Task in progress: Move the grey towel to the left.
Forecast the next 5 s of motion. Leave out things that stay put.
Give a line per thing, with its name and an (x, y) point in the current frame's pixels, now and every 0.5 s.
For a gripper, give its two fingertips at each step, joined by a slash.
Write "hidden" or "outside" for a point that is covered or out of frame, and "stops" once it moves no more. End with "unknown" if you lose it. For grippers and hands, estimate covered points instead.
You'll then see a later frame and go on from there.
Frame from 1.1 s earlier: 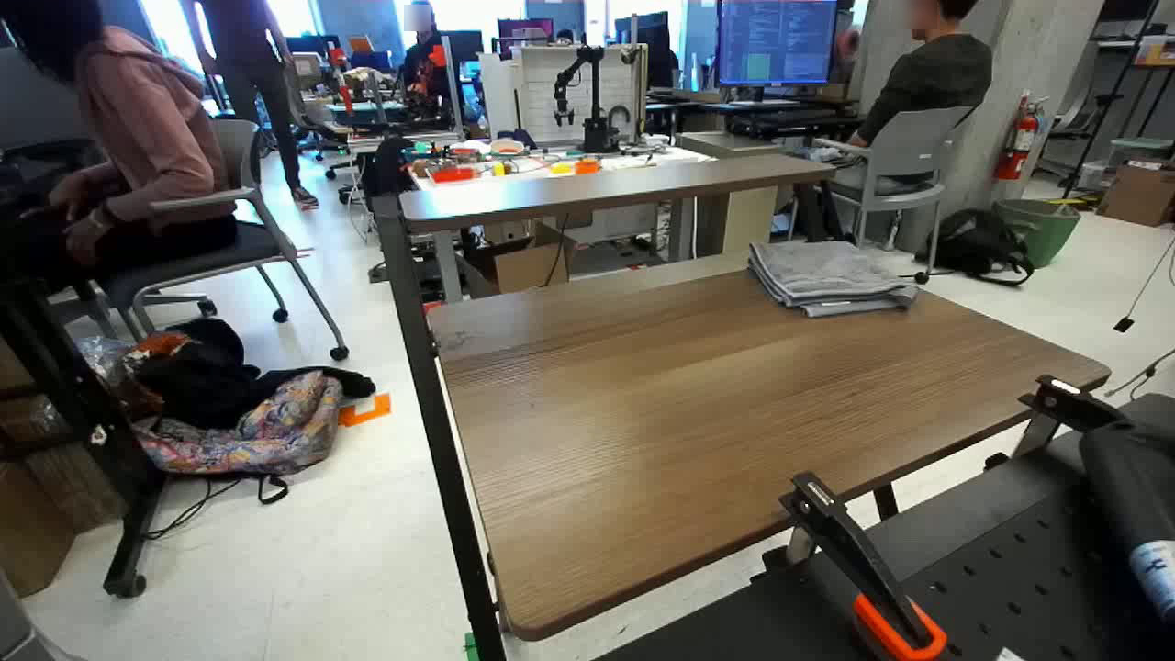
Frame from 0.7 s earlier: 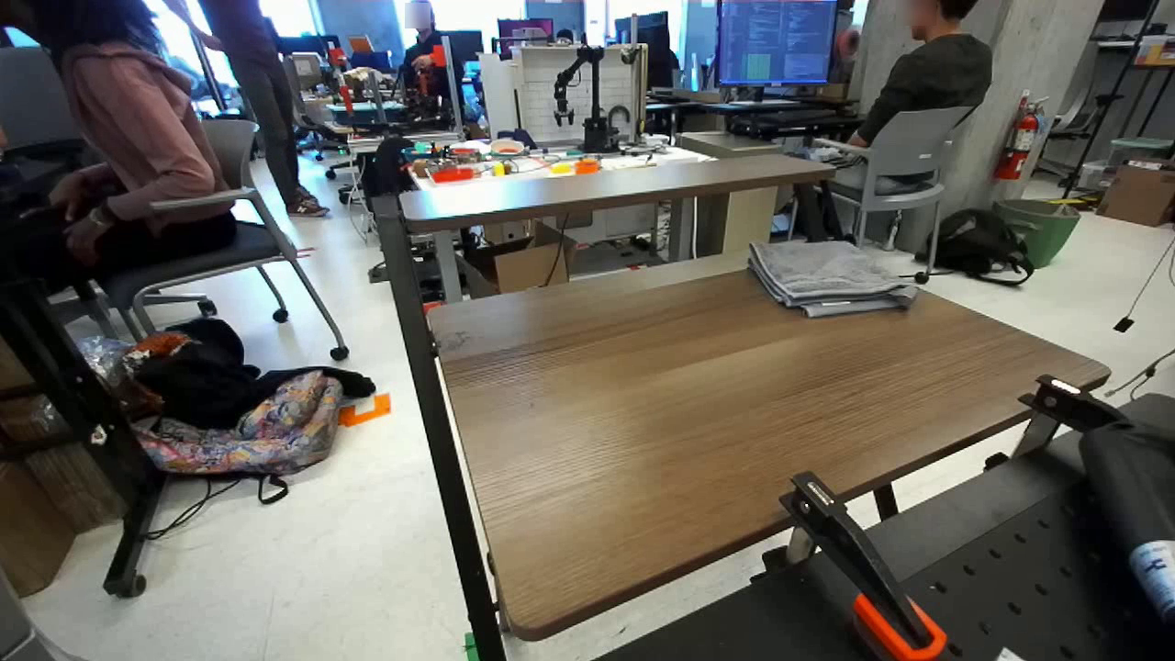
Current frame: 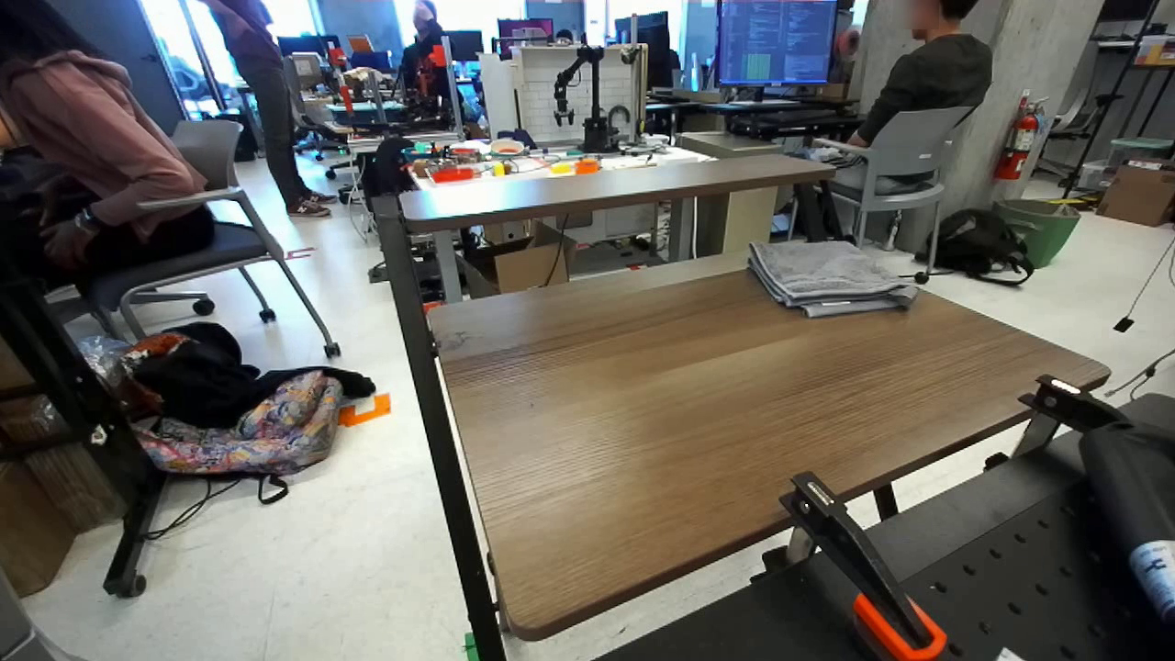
grey folded towel: (830, 275) (830, 275) (830, 275) (830, 275) (830, 275) (830, 275) (830, 275) (802, 290) (775, 304) (729, 336) (690, 361)
gripper: outside outside outside (984, 122)/(896, 134) (917, 184)/(842, 195) (900, 228)/(832, 236) (894, 260)/(827, 267) (878, 285)/(812, 292) (841, 310)/(774, 319) (787, 352)/(717, 366) (754, 367)/(680, 386)

